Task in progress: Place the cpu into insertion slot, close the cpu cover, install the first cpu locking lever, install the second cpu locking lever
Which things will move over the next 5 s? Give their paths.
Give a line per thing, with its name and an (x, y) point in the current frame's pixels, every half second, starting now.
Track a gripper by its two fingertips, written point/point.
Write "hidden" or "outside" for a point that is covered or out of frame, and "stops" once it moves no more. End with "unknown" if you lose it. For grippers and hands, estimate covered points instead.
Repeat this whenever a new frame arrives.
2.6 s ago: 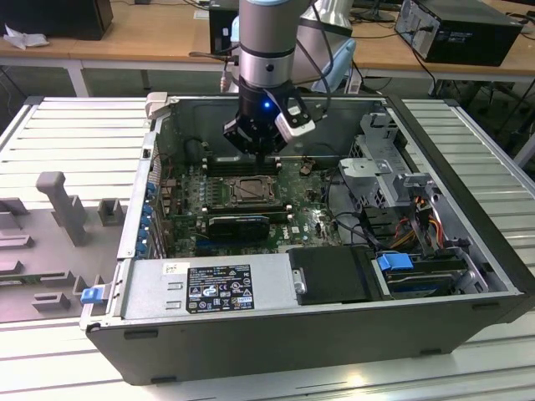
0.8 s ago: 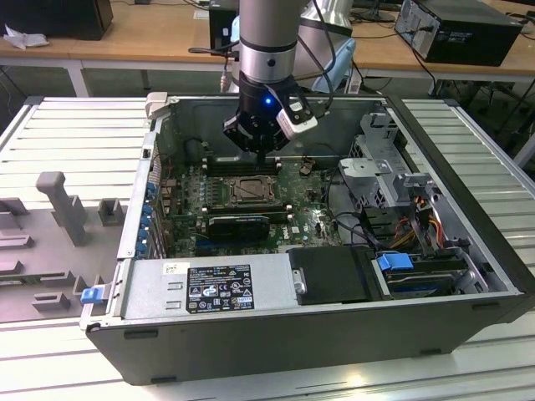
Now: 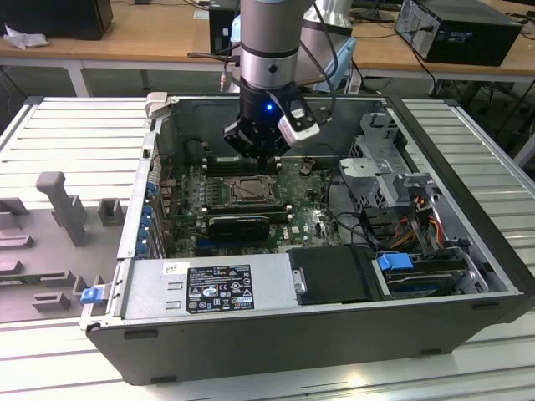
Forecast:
gripper: (261, 172)/(261, 172) (262, 175)/(262, 175) (262, 179)/(262, 179) (262, 186)/(262, 186) (263, 193)/(262, 193) (252, 195)/(252, 195) (247, 197)/(247, 197) (245, 201)/(245, 201) (243, 203)/(242, 203) (239, 204)/(239, 204) (234, 202)/(233, 202)

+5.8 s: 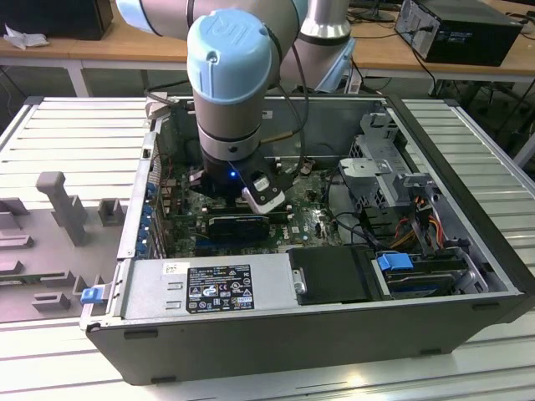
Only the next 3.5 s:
gripper: (232, 204)/(231, 204) (232, 204)/(231, 204) (231, 203)/(231, 203) (230, 202)/(230, 202) (229, 201)/(229, 201) (228, 201)/(228, 201) (228, 197)/(228, 197) (228, 192)/(228, 192)

